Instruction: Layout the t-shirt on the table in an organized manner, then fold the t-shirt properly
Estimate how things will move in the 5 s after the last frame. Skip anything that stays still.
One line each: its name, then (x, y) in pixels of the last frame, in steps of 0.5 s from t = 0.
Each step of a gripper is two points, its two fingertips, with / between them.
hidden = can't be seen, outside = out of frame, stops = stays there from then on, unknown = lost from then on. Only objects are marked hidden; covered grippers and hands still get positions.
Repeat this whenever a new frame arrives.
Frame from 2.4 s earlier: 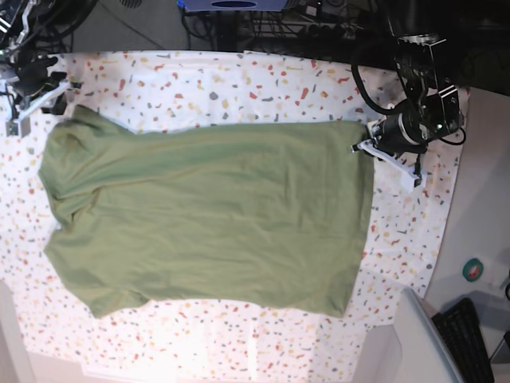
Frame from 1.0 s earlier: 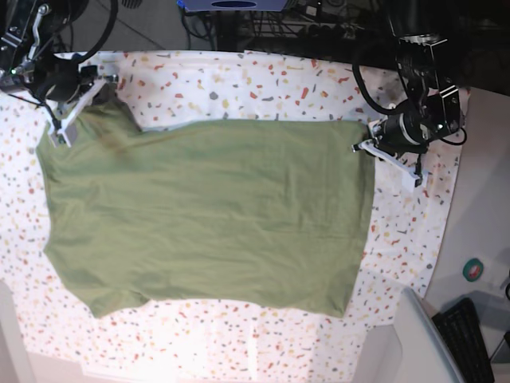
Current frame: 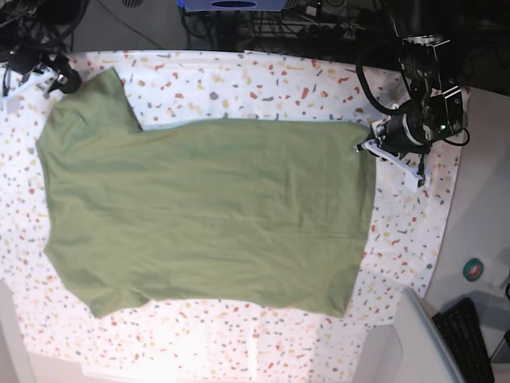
green t-shirt: (204, 206) (204, 206) (204, 206) (205, 203) (207, 196) (210, 190) (210, 202) (210, 205) (210, 207) stops
robot's left gripper: (373, 151)/(372, 151) (373, 151)/(372, 151) (373, 151)/(372, 151) (373, 151)/(372, 151) (395, 131)/(394, 132) (396, 150)/(394, 150) (391, 171)/(389, 172) (383, 184)/(382, 185) (387, 199)/(386, 200) (389, 202)/(388, 203) (385, 202)/(383, 203)
robot's right gripper: (72, 95)/(60, 85) (87, 102)/(74, 94) (79, 108)/(65, 100) (74, 98)/(73, 98) (54, 92)/(53, 92) (59, 124)/(58, 124) (65, 173)/(65, 173) (78, 184)/(78, 184) (68, 188)/(68, 188) (65, 196)/(65, 196) (60, 200)/(60, 200)

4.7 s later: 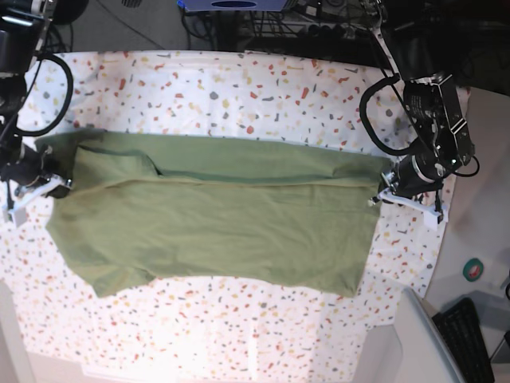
green t-shirt: (210, 211) (210, 211) (210, 211) (210, 211) (210, 211) (210, 211) (210, 172) (209, 148) stops
robot's left gripper: (386, 198)/(385, 199) (377, 200)/(376, 201) (403, 209)/(378, 226) (423, 149)/(404, 168) (393, 159)/(376, 179) (367, 170)/(367, 170) (374, 134)/(373, 135) (374, 106)/(373, 107) (400, 101)/(378, 116) (403, 158)/(395, 160) (403, 156)/(393, 159)
robot's right gripper: (61, 197)/(61, 197) (61, 200)/(61, 200) (35, 200)/(27, 194) (32, 153)/(22, 139) (52, 155)/(44, 139) (51, 156)/(47, 149) (41, 120)/(40, 119) (41, 95)/(40, 94) (30, 92)/(24, 85) (48, 210)/(39, 207) (60, 231)/(42, 224)

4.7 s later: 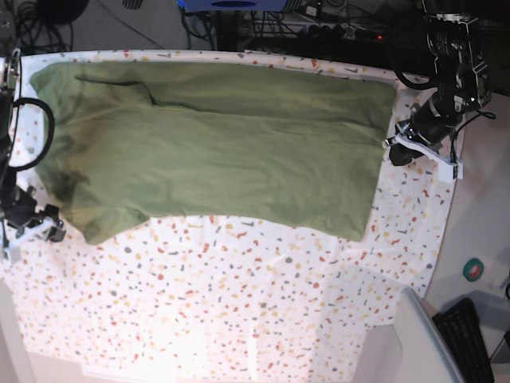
robot's left gripper: (395, 163)/(395, 163) (403, 156)/(393, 159) (404, 162)/(394, 165) (409, 185)/(394, 189) (371, 233)/(343, 239) (351, 236)/(347, 237) (346, 230)/(344, 230) (359, 220)/(357, 220) stops
robot's right gripper: (57, 238)/(44, 231) (65, 229)/(46, 223) (72, 225)/(54, 219) (68, 222)/(66, 222) (68, 221)/(66, 221) (68, 221)/(67, 221) (73, 231)/(72, 231) (69, 227)/(68, 227) (60, 252)/(43, 249) (75, 235)/(57, 234) (67, 232)/(66, 232)

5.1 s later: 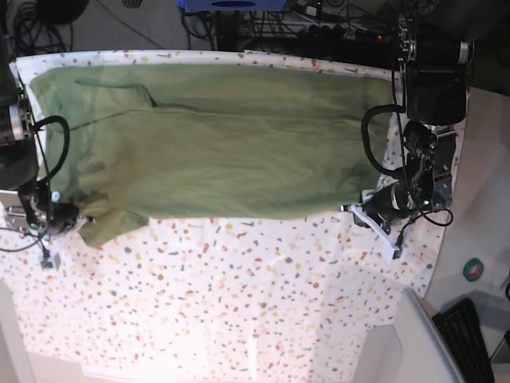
green t-shirt: (209, 146) (209, 147) (208, 148) (202, 143) (197, 137) (201, 132) (209, 124) (212, 121) (215, 119) stops
robot's left gripper: (359, 221)/(357, 221) (360, 223)/(358, 223) (362, 221)/(360, 221) (358, 190)/(357, 190) (377, 182)/(375, 181) (371, 165)/(369, 165) (371, 171)/(369, 170) (373, 180)/(371, 179) (365, 161)/(363, 161) (364, 156)/(363, 155) (370, 150)/(368, 150)
robot's right gripper: (67, 232)/(66, 232) (77, 240)/(76, 240) (65, 248)/(64, 247) (63, 229)/(63, 229) (71, 242)/(71, 242) (60, 216)/(59, 216) (66, 189)/(65, 189) (49, 176)/(48, 176) (64, 153)/(63, 153) (64, 156)/(64, 156) (50, 150)/(49, 150)

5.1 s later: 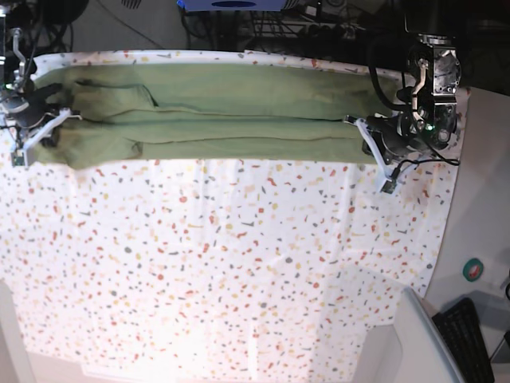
robot's left gripper: (369, 151)/(367, 150) (369, 151)/(368, 150) (396, 172)/(368, 165) (351, 144)/(351, 144) (353, 140)/(353, 140) (371, 149)/(370, 149) (382, 151)/(382, 151) (384, 146)/(384, 146) (400, 142)/(400, 142) (401, 140)/(401, 140) (395, 140)/(395, 140)
robot's right gripper: (51, 149)/(50, 149) (54, 136)/(53, 136) (35, 152)/(21, 150) (37, 160)/(36, 160) (28, 140)/(27, 139) (21, 156)/(21, 156) (77, 176)/(64, 175) (82, 171)/(69, 170) (77, 157)/(76, 157) (89, 123)/(88, 123) (99, 116)/(86, 117)

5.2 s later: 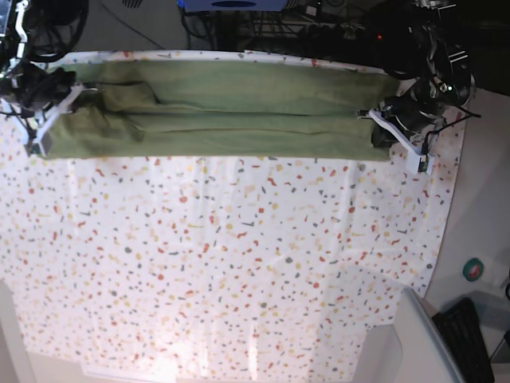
green t-shirt: (214, 110) (214, 110) (214, 110) (213, 111) (206, 124) (196, 139) (195, 139) (195, 139) (205, 138) (203, 138) (186, 137)
robot's left gripper: (379, 145)/(378, 145) (354, 142)/(354, 142) (359, 142)/(359, 142) (357, 135)/(357, 135) (340, 152)/(340, 152) (349, 175)/(349, 175) (396, 165)/(362, 165) (370, 170)/(333, 172) (354, 166)/(351, 166) (355, 168)/(351, 167) (257, 159)/(252, 157)
robot's right gripper: (76, 114)/(63, 115) (84, 124)/(83, 124) (57, 131)/(56, 131) (44, 141)/(44, 141) (58, 137)/(58, 137) (48, 145)/(48, 145) (51, 161)/(51, 161) stops

